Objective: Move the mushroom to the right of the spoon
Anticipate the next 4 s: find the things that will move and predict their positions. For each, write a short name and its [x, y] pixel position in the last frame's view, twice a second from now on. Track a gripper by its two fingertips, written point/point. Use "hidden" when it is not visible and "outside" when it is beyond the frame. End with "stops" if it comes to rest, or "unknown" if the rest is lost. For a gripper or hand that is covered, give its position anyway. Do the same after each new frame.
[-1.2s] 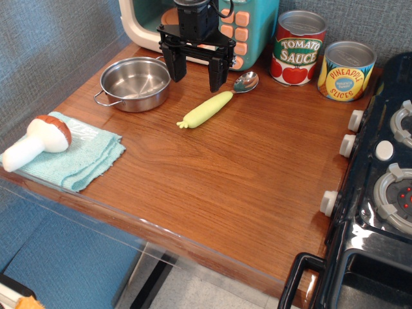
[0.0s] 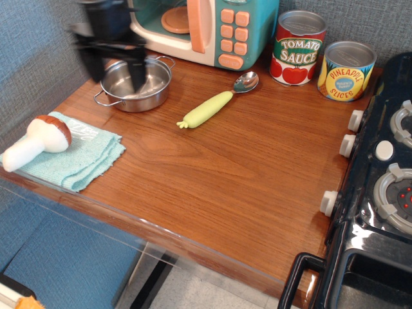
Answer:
white and brown toy mushroom: [39, 141] [39, 142] [36, 142] [32, 143] [90, 115] [200, 103] [248, 110] [275, 118] [290, 122]
black robot gripper: [97, 80]/[138, 90] [59, 107]/[98, 118] [33, 126]/[68, 138] [25, 132]/[56, 144] [84, 104]/[116, 115] [193, 93]/[223, 103] [229, 87]/[262, 97] [241, 78]/[280, 88] [242, 70]/[284, 81]

